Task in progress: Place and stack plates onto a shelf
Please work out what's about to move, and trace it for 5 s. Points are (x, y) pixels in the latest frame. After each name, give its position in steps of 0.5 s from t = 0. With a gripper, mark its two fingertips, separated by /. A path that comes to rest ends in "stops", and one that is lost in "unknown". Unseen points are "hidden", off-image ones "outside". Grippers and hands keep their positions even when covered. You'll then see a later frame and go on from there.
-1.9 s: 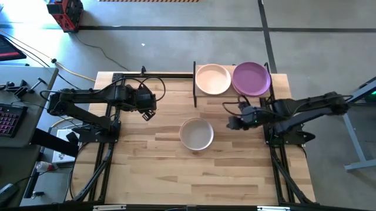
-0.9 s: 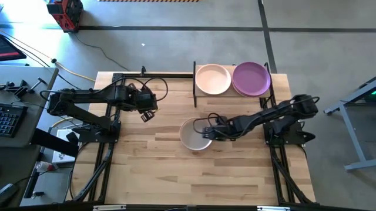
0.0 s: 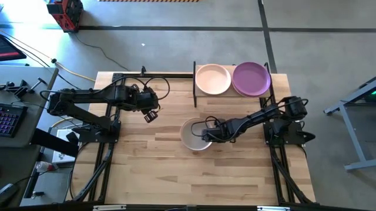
gray plate: (197, 134) (197, 127) (197, 120) (202, 99) (213, 66) (217, 57) (214, 58) (212, 67) (213, 75) stops
robot's left gripper: (148, 101)/(151, 105) (148, 101)/(151, 105) (149, 101)/(152, 104) (158, 94)/(160, 98) (162, 81)/(164, 85) (159, 77)/(162, 81) (158, 74)/(161, 77) stops
robot's right gripper: (211, 138)/(214, 138) (212, 140)/(212, 140) (212, 132)/(212, 132) (219, 100)/(219, 100) (228, 61)/(228, 61) (235, 45)/(235, 45) (227, 48)/(227, 48) (224, 56)/(224, 56) (225, 64)/(225, 64) (223, 67)/(223, 67) (223, 67)/(223, 67)

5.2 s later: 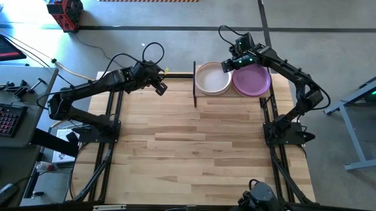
robot's left gripper: (158, 73)/(162, 76) (158, 73)/(162, 76) (159, 73)/(162, 76) (159, 73)/(162, 76) (159, 73)/(162, 76) (159, 73)/(162, 76) (159, 73)/(162, 76) (159, 73)/(162, 76) (163, 79)/(165, 83) (167, 85)/(169, 89) (159, 98)/(161, 102)
robot's right gripper: (223, 67)/(223, 67) (224, 69)/(224, 69) (224, 68)/(224, 68) (224, 68)/(224, 68) (225, 69)/(225, 69) (223, 68)/(226, 67) (224, 62)/(228, 60) (228, 81)/(231, 78) (227, 89)/(228, 86) (234, 102)/(235, 98) (237, 107)/(237, 103)

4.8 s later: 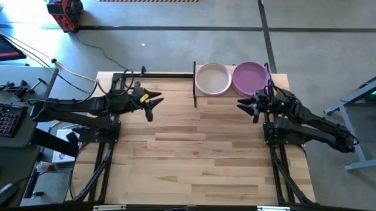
robot's left gripper: (162, 93)/(164, 97) (157, 102)/(159, 106) (155, 112)/(156, 116) (152, 117)/(153, 121) (151, 116)/(152, 120) (151, 116)/(152, 120) (151, 116)/(152, 120) (151, 115)/(152, 120) (149, 113)/(151, 117) (147, 105)/(148, 109) (143, 100)/(145, 104)
robot's right gripper: (237, 105)/(237, 101) (233, 112)/(234, 109) (232, 114)/(232, 110) (232, 114)/(232, 111) (232, 113)/(233, 109) (232, 116)/(233, 112) (232, 116)/(233, 112) (234, 114)/(235, 110) (236, 112)/(237, 108) stops

